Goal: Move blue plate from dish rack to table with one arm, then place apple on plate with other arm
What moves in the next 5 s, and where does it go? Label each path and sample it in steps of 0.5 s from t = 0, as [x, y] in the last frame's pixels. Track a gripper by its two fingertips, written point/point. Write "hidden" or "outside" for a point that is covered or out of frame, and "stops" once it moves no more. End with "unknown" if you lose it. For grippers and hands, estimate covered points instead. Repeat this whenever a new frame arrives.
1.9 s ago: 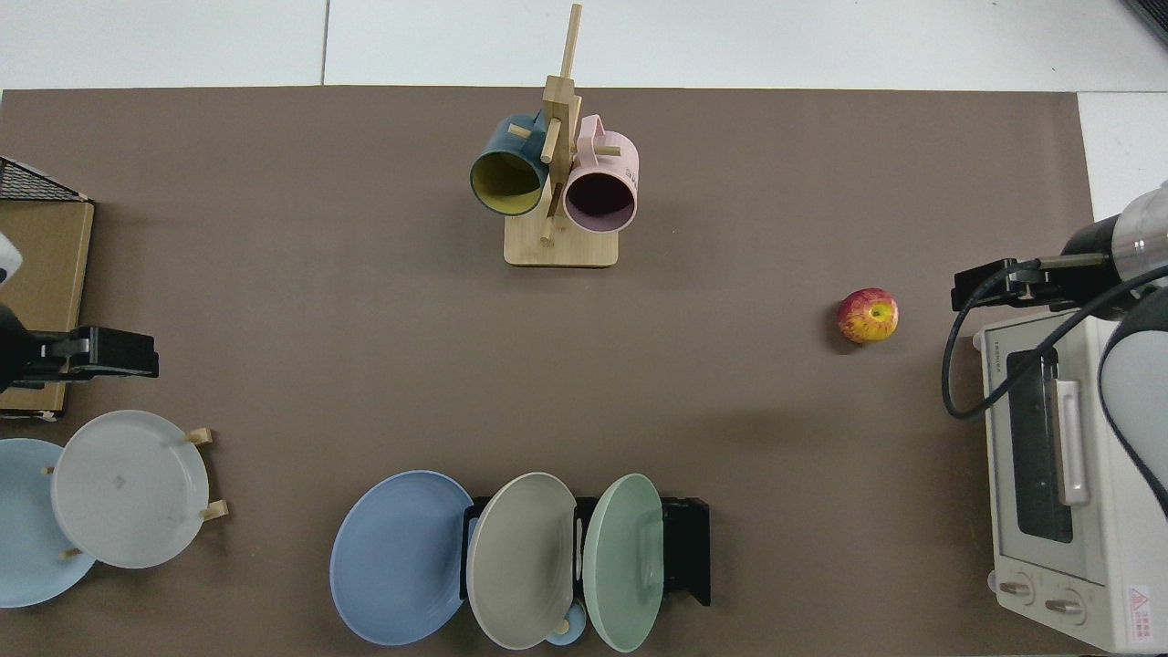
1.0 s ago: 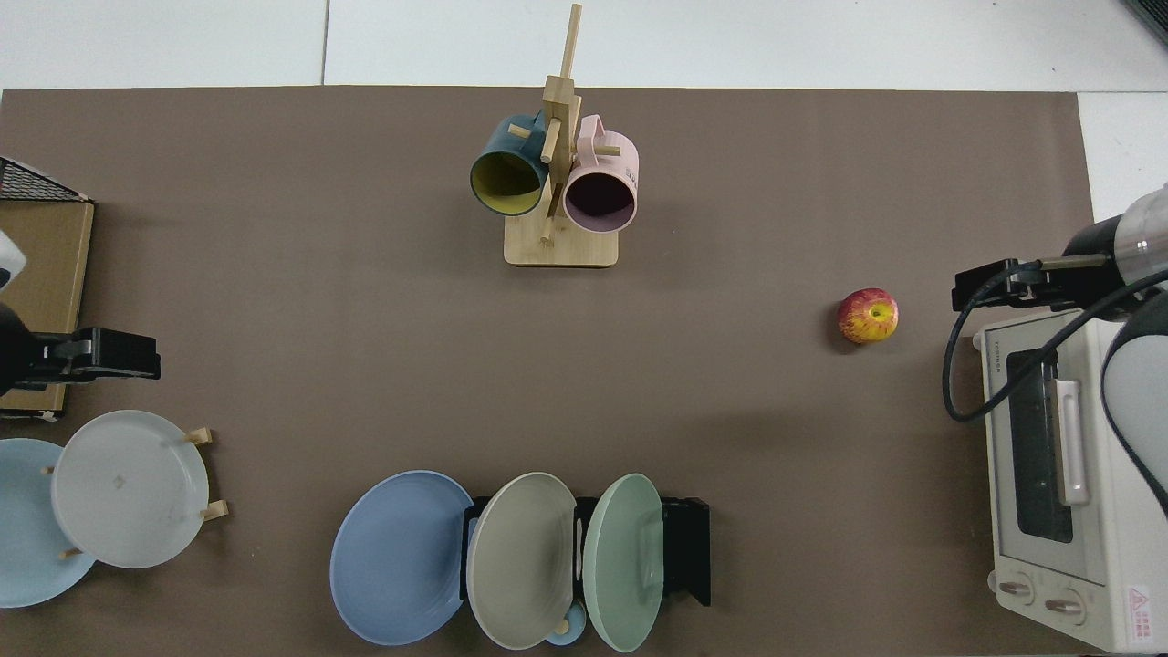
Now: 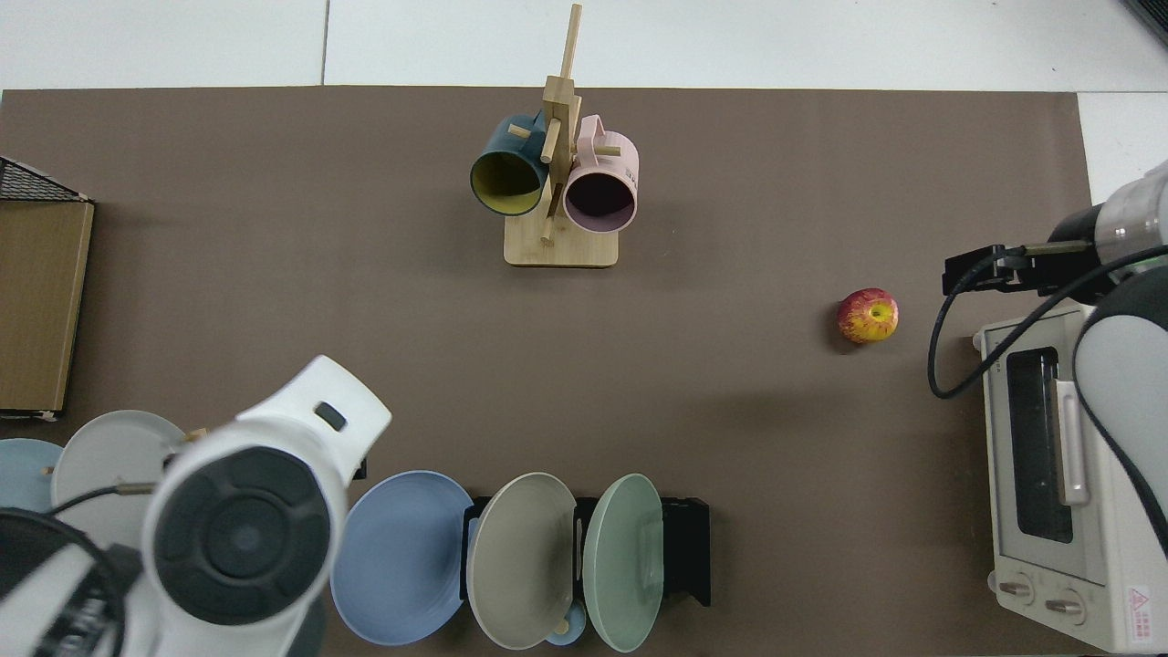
blue plate: [402, 557] [402, 557] [402, 557] [399, 552] [370, 499] [345, 392] [395, 312] [495, 321] [551, 351] [561, 363] [560, 365]
red-yellow apple: [867, 316] [867, 316] [867, 316] [867, 316] [864, 317] [863, 318] [867, 315] [889, 297] [919, 283] [924, 283] [904, 287]
robot's left gripper: [328, 457]/[227, 466] [368, 509]/[284, 516] [370, 515]/[296, 520] [349, 524]/[331, 525] [315, 493]/[307, 494] [244, 383]/[235, 383] [319, 296]/[312, 298] [451, 321]/[445, 322] [495, 351]/[491, 352] [499, 357]/[494, 359] [506, 351]/[465, 361]
robot's right gripper: [1036, 286]/[948, 285] [952, 269]/[876, 271] [911, 282]/[843, 284] [903, 304]/[837, 306] [896, 316]/[833, 316] [894, 320]/[832, 321] [884, 322]/[838, 326] [902, 297]/[853, 302] [945, 289]/[889, 296] [945, 291]/[889, 298] [929, 292]/[873, 300]

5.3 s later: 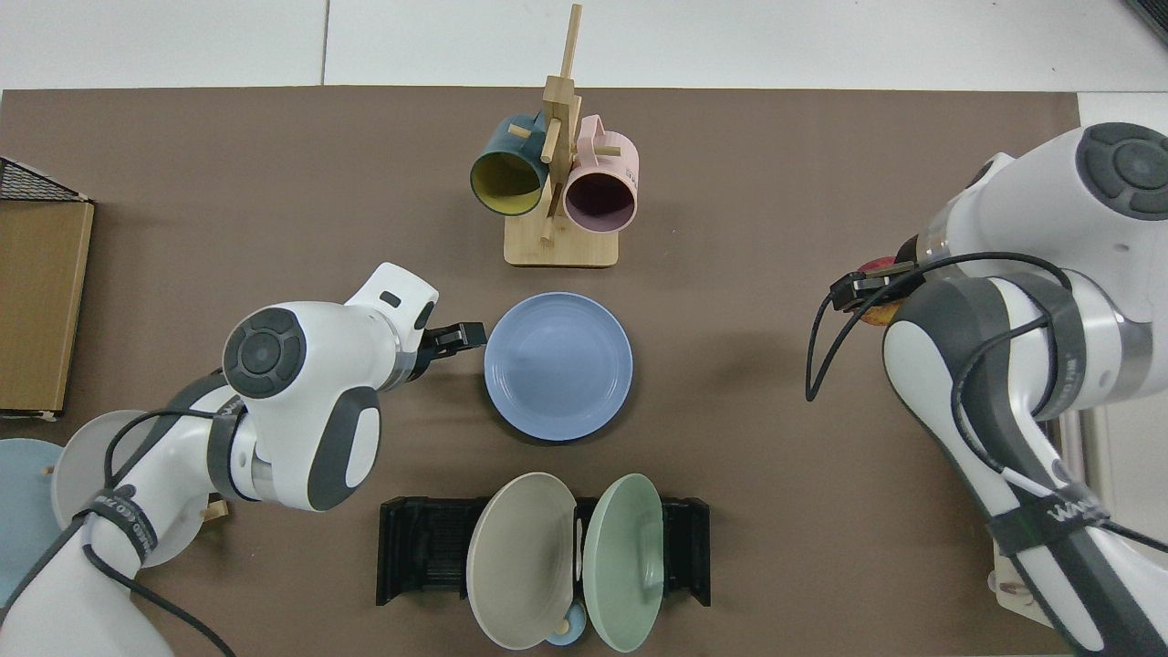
red-yellow apple: [883, 290] [783, 317] [715, 336] hidden hidden hidden hidden [562, 383] stops
robot's left gripper: [474, 340]/[413, 357] [364, 333]/[288, 345] [169, 354]/[70, 363] [170, 362]/[66, 367] [182, 348]/[83, 356] [165, 346]/[66, 356] [194, 347]/[94, 353] stops
robot's right gripper: [903, 297]/[847, 305] [812, 321]/[754, 324] [697, 355]/[641, 354] [615, 384]/[564, 379] [595, 399]/[546, 394] [595, 395]/[547, 390] [593, 389]/[529, 381] [629, 339]/[553, 333] [823, 269]/[744, 275] [992, 272]/[910, 272] [1034, 268]/[947, 265]

